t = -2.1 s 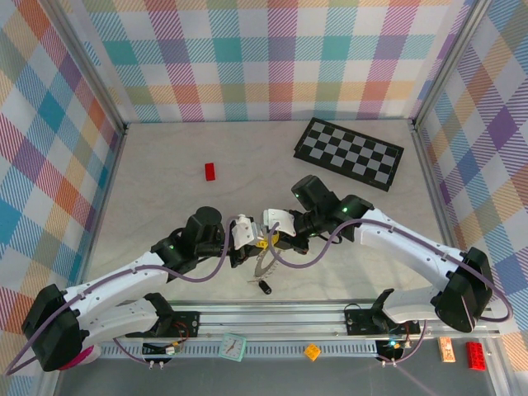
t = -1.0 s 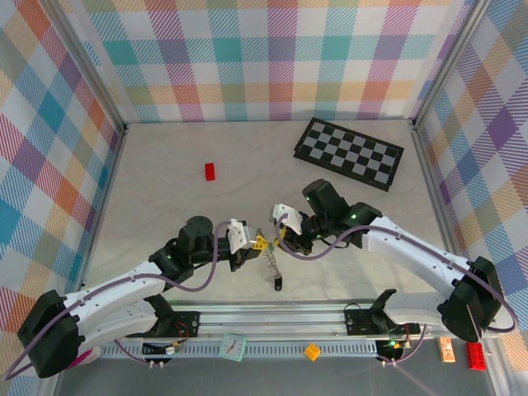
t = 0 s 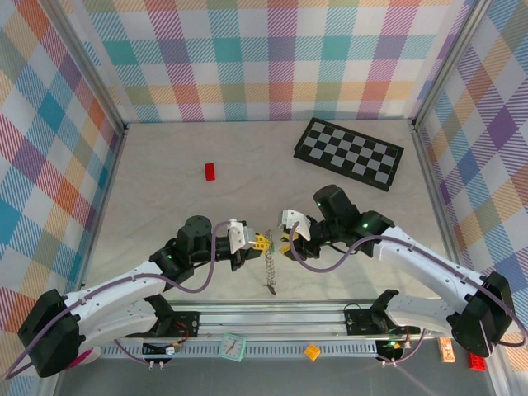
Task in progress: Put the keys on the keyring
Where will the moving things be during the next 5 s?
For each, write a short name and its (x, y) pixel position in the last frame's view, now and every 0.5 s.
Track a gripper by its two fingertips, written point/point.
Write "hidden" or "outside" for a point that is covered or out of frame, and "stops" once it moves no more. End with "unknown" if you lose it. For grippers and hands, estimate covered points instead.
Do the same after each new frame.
metal disc with keyrings: (270, 257) (270, 257) (269, 256) (270, 256) (270, 255) (269, 250) (266, 247) (268, 246) (269, 249) (260, 254) (243, 258)
key with black tag: (271, 289) (272, 290) (269, 288) (274, 284) (284, 282) (271, 277) (264, 273) (273, 272) (279, 277) (271, 279) (255, 277)
key with green tag: (272, 247) (274, 246) (275, 245) (275, 244) (276, 242) (274, 240) (273, 238) (274, 237) (275, 235) (266, 234) (248, 232)
robot's left gripper: (269, 245)/(269, 245) (270, 246)/(270, 246) (270, 246)/(270, 246) (270, 245)/(270, 245) (270, 243)/(270, 243) (270, 237)/(270, 237) (270, 235)/(270, 235) (270, 236)/(270, 236) (270, 237)/(270, 237) (268, 235)/(270, 241) (227, 201)/(242, 214)
robot's right gripper: (281, 251)/(282, 241) (277, 247)/(277, 242) (275, 247)/(275, 247) (275, 244)/(275, 244) (280, 247)/(281, 237) (274, 253)/(276, 239) (270, 245)/(272, 239) (273, 243)/(273, 242) (274, 238)/(275, 238) (280, 236)/(280, 236) (272, 228)/(272, 227)

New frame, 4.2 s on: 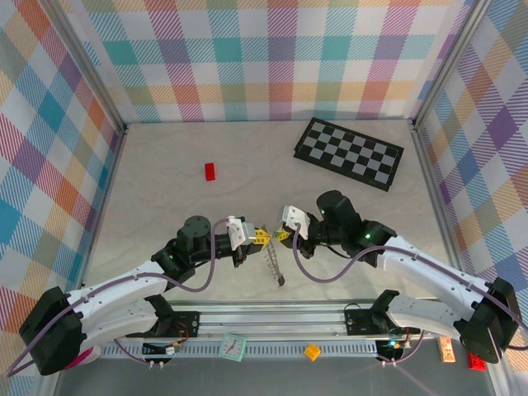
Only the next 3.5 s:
metal disc with keyrings: (270, 252) (253, 255) (236, 259) (233, 255) (251, 239) (265, 227) stops
key with black tag: (280, 280) (264, 279) (248, 277) (240, 272) (243, 263) (245, 256) stops
key with green tag: (276, 234) (259, 233) (241, 232) (230, 231) hidden hidden hidden (299, 219)
robot's left gripper: (270, 238)/(270, 238) (264, 228)/(269, 241) (183, 193)/(204, 197) (152, 203)/(177, 199) (156, 205)/(180, 200) (155, 211)/(184, 205) (148, 207)/(181, 200) (150, 211)/(178, 204)
robot's right gripper: (278, 237)/(278, 236) (280, 232)/(280, 232) (254, 233)/(254, 233) (236, 228)/(236, 228) (274, 217)/(274, 217) (300, 223)/(301, 215) (339, 189)/(353, 182) (353, 197)/(366, 196)

